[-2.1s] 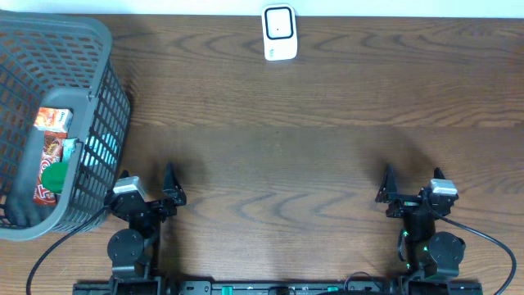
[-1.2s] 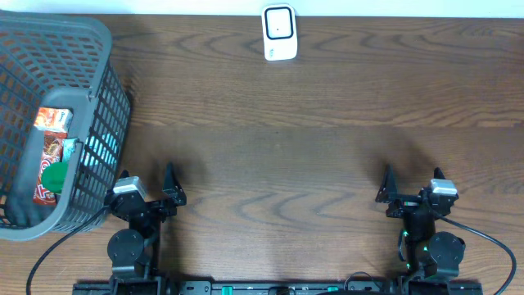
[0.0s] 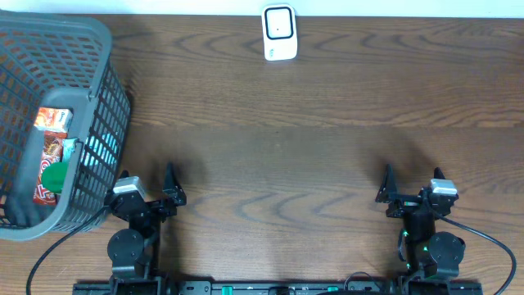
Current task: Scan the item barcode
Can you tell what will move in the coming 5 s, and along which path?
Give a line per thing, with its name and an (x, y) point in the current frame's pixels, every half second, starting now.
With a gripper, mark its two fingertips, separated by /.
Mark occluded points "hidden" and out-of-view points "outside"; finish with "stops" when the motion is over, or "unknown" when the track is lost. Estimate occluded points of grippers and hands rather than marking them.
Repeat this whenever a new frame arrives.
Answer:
robot's left gripper: (127, 172)/(168, 165) (127, 172)/(168, 165) (123, 172)/(165, 164) (150, 167)/(191, 172) (146, 148)/(191, 155) (127, 130)/(173, 118) (18, 136)/(56, 95) (2, 177)/(25, 132) (27, 192)/(49, 152) (36, 197)/(57, 159) (49, 199)/(69, 162)

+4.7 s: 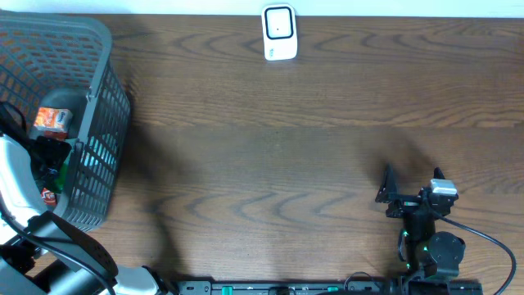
green-lidded jar: (55, 178) hidden hidden (43, 117) (141, 87) (241, 124) (262, 140) stops
robot's left gripper: (42, 199)/(62, 161) (58, 202)/(77, 168) (68, 199)/(81, 177) (16, 122)/(26, 92) (146, 74)/(171, 56) (232, 132)/(254, 116) (259, 159)/(272, 139) (251, 143)/(277, 117) (87, 84)/(124, 44) (24, 158)/(41, 114) (65, 169)/(82, 134)

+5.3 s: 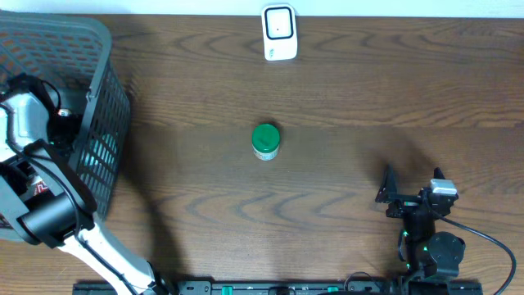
light teal wipes packet: (74, 152) (75, 155) (74, 157) (86, 126) (269, 109) (299, 147) stops
robot's left gripper: (83, 172)/(96, 138) (88, 168)/(97, 143) (77, 186)/(83, 165) (48, 117)/(56, 89) (249, 97)/(272, 85) (288, 144)/(310, 139) (268, 90)/(312, 88) (18, 100)/(60, 59) (10, 151)/(39, 113) (18, 166)/(56, 141) (27, 173)/(64, 153)

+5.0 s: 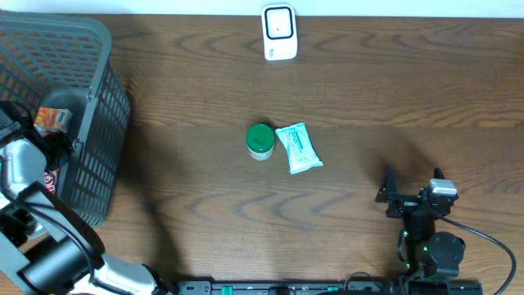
red TOP candy bar: (49, 168) (61, 165) (57, 161) (119, 130) (188, 104) (213, 110) (227, 124) (237, 134) stops
robot's left gripper: (27, 173)/(64, 153) (62, 170)/(73, 162) (64, 160)/(66, 159) (25, 79)/(27, 78) (192, 93)/(193, 92) (228, 129)/(229, 129) (173, 93)/(208, 71) (4, 100)/(36, 56) (4, 131)/(24, 89) (30, 132)/(42, 96) (40, 121)/(51, 87)

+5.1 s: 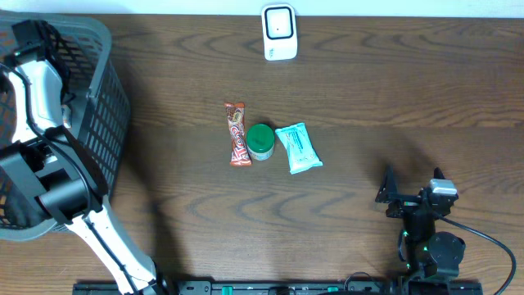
orange tissue pack: (53, 118) hidden hidden hidden hidden hidden hidden hidden (346, 145) stops
robot's left gripper: (40, 122)/(52, 88) (49, 128)/(58, 96) (56, 131)/(64, 105) (62, 129)/(65, 118) (57, 131)/(60, 124) (9, 74)/(13, 61) (244, 64)/(254, 59) (325, 128)/(334, 127) (309, 114)/(349, 116) outside outside
robot's right gripper: (391, 165)/(434, 168) (391, 165)/(434, 168) (391, 165)/(434, 168) (391, 165)/(434, 168) (391, 165)/(434, 168) (391, 165)/(434, 168) (391, 165)/(434, 168) (391, 165)/(434, 168) (391, 165)/(434, 168) (383, 166)/(425, 166) (362, 165)/(397, 161)

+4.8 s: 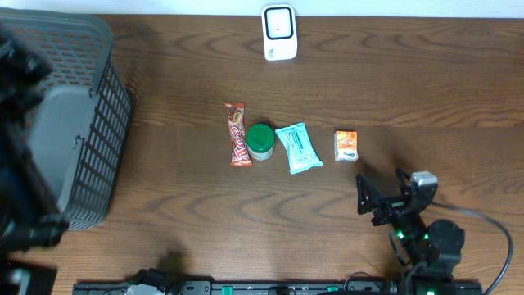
green-lidded jar: (260, 142) (260, 142) (260, 142) (260, 142) (260, 142) (258, 141) (256, 139) (256, 145) (257, 156) (260, 161) (264, 154)
robot's left gripper: outside outside outside outside outside outside outside outside/(0, 241) stops
robot's right gripper: (361, 175)/(396, 169) (347, 158)/(384, 160) (291, 147)/(321, 157) (265, 141)/(298, 167) (265, 128)/(292, 160) (250, 127)/(275, 158) (249, 122)/(272, 154) (253, 132)/(275, 161) (254, 142)/(276, 166) (248, 147)/(273, 167) (261, 134)/(291, 157)

